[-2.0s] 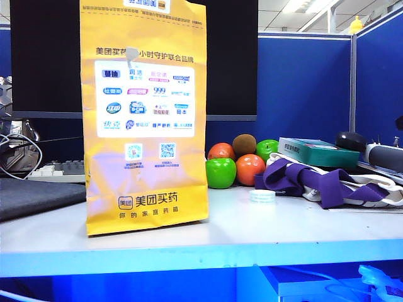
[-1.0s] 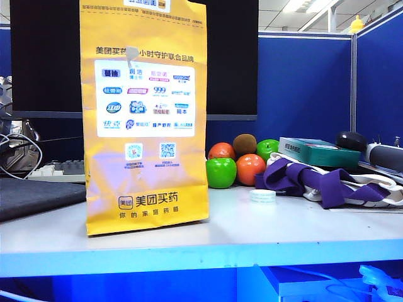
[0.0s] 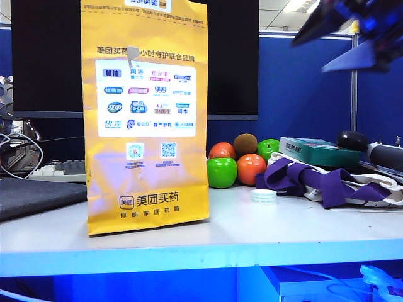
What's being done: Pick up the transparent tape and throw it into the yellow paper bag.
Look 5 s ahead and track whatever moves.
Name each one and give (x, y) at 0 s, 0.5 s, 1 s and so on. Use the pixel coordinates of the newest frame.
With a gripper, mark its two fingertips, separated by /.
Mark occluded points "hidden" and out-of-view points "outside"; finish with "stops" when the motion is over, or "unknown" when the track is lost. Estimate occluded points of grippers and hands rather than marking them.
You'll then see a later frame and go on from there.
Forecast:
transparent tape roll: (263, 196) (263, 196) (263, 196) (263, 196) (262, 196) (240, 190) (220, 187) (219, 187) (219, 187) (219, 187) (227, 187)
robot's right gripper: (299, 39)/(332, 63) (289, 108)/(322, 117) (256, 171)/(288, 176) (247, 175)/(279, 178) (245, 189)/(277, 192) (245, 202)/(277, 201) (262, 189)/(276, 188) (225, 147)/(253, 153) (210, 154)/(238, 161) (198, 177)/(226, 182) (197, 186)/(226, 184)

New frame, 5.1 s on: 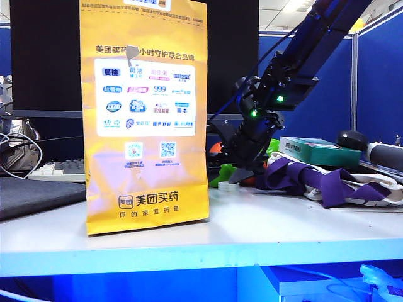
transparent tape roll: (229, 187) (233, 186) (237, 182) (239, 154) (234, 73) (229, 26) hidden hidden hidden hidden hidden
robot's right gripper: (199, 186)/(228, 184) (204, 189)/(233, 186) (224, 189)/(230, 188) (233, 154)/(236, 154) (226, 76)/(229, 76) outside outside outside outside outside outside

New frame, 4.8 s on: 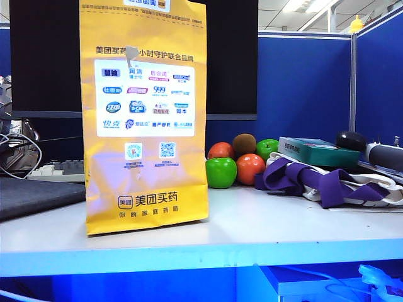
robot's right gripper: outside outside outside outside outside outside (385, 100)/outside outside outside outside outside

